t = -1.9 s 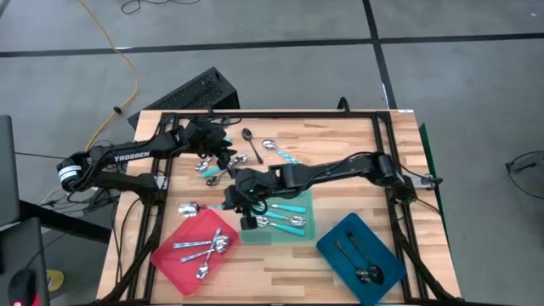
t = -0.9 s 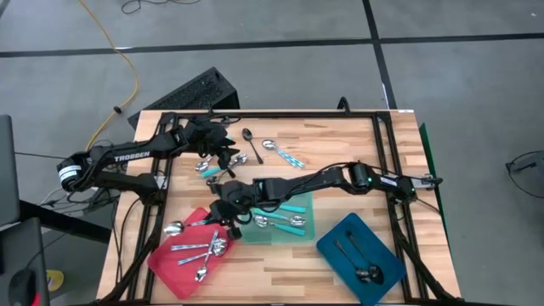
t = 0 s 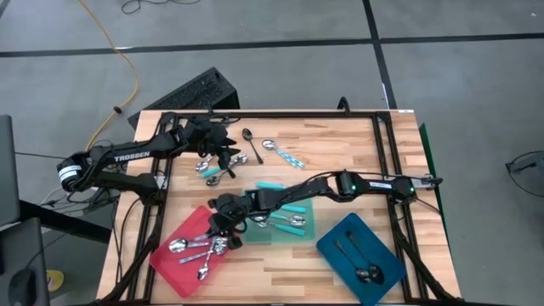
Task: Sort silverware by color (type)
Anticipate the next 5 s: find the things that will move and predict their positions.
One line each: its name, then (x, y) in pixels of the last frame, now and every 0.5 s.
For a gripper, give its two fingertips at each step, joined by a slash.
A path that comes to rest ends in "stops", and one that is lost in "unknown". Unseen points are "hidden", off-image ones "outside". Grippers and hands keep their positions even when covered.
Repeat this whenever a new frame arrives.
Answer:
large spoon with blue checkered handle: (194, 240) (195, 243) (196, 251) (196, 253) (199, 249) stops
robot's left gripper: (237, 143)/(241, 150) (239, 140)/(242, 147) (239, 139)/(242, 146) (238, 138)/(242, 145) (240, 132)/(245, 138) (231, 98)/(236, 103) (221, 90)/(227, 93) (224, 90)/(228, 93) (228, 92)/(232, 98) (230, 96)/(234, 102) (232, 101)/(235, 107)
robot's right gripper: (208, 239)/(206, 236) (208, 241)/(207, 238) (210, 246)/(208, 242) (209, 247)/(205, 239) (208, 221)/(205, 211) (220, 173)/(219, 164) (219, 161)/(218, 152) (232, 144)/(231, 134) (310, 121)/(309, 111) (344, 113)/(346, 103) (318, 127)/(320, 120)

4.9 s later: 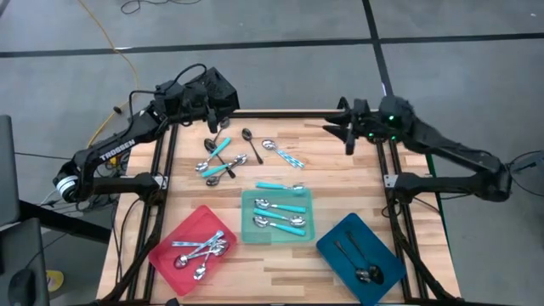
robot's left gripper: (231, 101)/(235, 107) (230, 104)/(233, 110) (229, 103)/(233, 109) (231, 114)/(235, 119) (234, 115)/(238, 122) (232, 99)/(235, 105) (235, 97)/(239, 102) (232, 89)/(236, 94) (233, 89)/(237, 95) (234, 90)/(237, 96) (230, 85)/(233, 91)
robot's right gripper: (322, 128)/(324, 120) (306, 126)/(308, 119) (306, 115)/(309, 108) (302, 129)/(304, 122) (301, 134)/(302, 127) (302, 132)/(304, 124) (306, 122)/(308, 116) (310, 112)/(314, 106) (310, 109)/(313, 103) stops

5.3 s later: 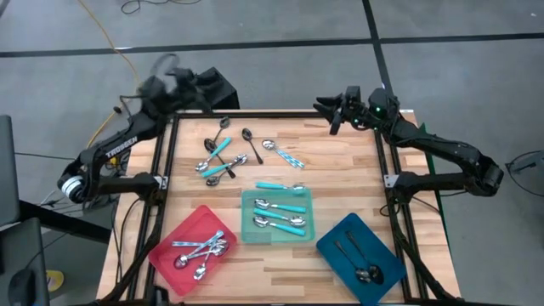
robot's left gripper: (221, 76)/(224, 81) (195, 83)/(201, 90) (202, 101)/(206, 103) (210, 108)/(215, 111) (224, 119)/(229, 124) (230, 135)/(233, 139) (232, 142)/(236, 148) (225, 137)/(230, 142) (221, 136)/(227, 140) (218, 135)/(223, 139) (217, 134)/(223, 137)
robot's right gripper: (312, 105)/(316, 99) (313, 101)/(317, 96) (315, 99)/(319, 93) (314, 108)/(318, 103) (313, 114)/(317, 109) (300, 131)/(303, 125) (281, 136)/(284, 130) (277, 148)/(282, 142) (265, 144)/(272, 135) (284, 160)/(290, 151) (289, 157)/(296, 149)

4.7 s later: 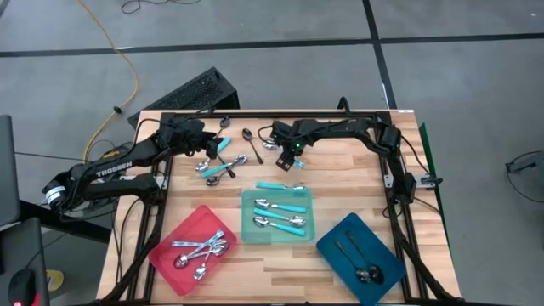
large spoon with blue checkered handle: (283, 153) (286, 149) (286, 149) (285, 150) (284, 152) (283, 153) (283, 154) (287, 155) (300, 160) stops
small spoon with blue checkered handle: (283, 155) (285, 150) (285, 150) (284, 152) (283, 153) (281, 154) (280, 155) (283, 157) (296, 162) stops
robot's right gripper: (286, 161)/(293, 153) (289, 154)/(296, 146) (280, 149)/(287, 141) (278, 148)/(286, 140) (279, 151)/(286, 143) (275, 156)/(282, 148) (271, 157)/(279, 150) (277, 158)/(286, 151) (283, 162)/(291, 154) (317, 169)/(325, 160) (318, 176)/(326, 168)

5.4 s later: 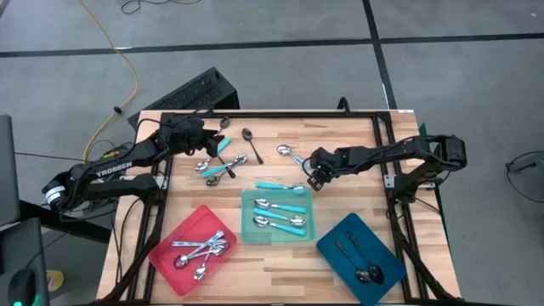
large spoon with blue checkered handle: (299, 159) (299, 159) (299, 159) (299, 159) (299, 159) (301, 157) (301, 151) (284, 140) (252, 125) (212, 146) (190, 190)
robot's right gripper: (314, 174)/(322, 167) (310, 167)/(319, 159) (310, 166)/(318, 159) (311, 169)/(319, 162) (309, 173)/(317, 166) (316, 171)/(318, 170) (309, 169)/(311, 168) (294, 156)/(296, 154) (263, 145)/(265, 143) (228, 162)/(229, 159) (209, 195)/(208, 191)

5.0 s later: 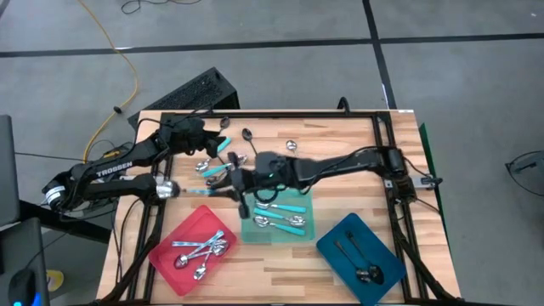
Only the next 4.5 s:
large spoon with blue checkered handle: (190, 190) (185, 217) (183, 239) (185, 245) (189, 245) (190, 246) (196, 248) (201, 250) stops
robot's left gripper: (221, 133)/(226, 137) (220, 134)/(226, 138) (220, 134)/(225, 138) (220, 134)/(225, 138) (220, 134)/(225, 138) (220, 134)/(225, 138) (220, 134)/(225, 138) (220, 134)/(225, 138) (220, 141)/(225, 145) (219, 144)/(224, 148)
robot's right gripper: (209, 195)/(208, 191) (204, 225)/(204, 222) (204, 242)/(203, 239) (210, 240)/(210, 237) (214, 240)/(213, 237) (215, 241)/(214, 237) (214, 242)/(213, 238) (212, 240)/(210, 231) (234, 168)/(233, 158) (285, 132)/(287, 123)

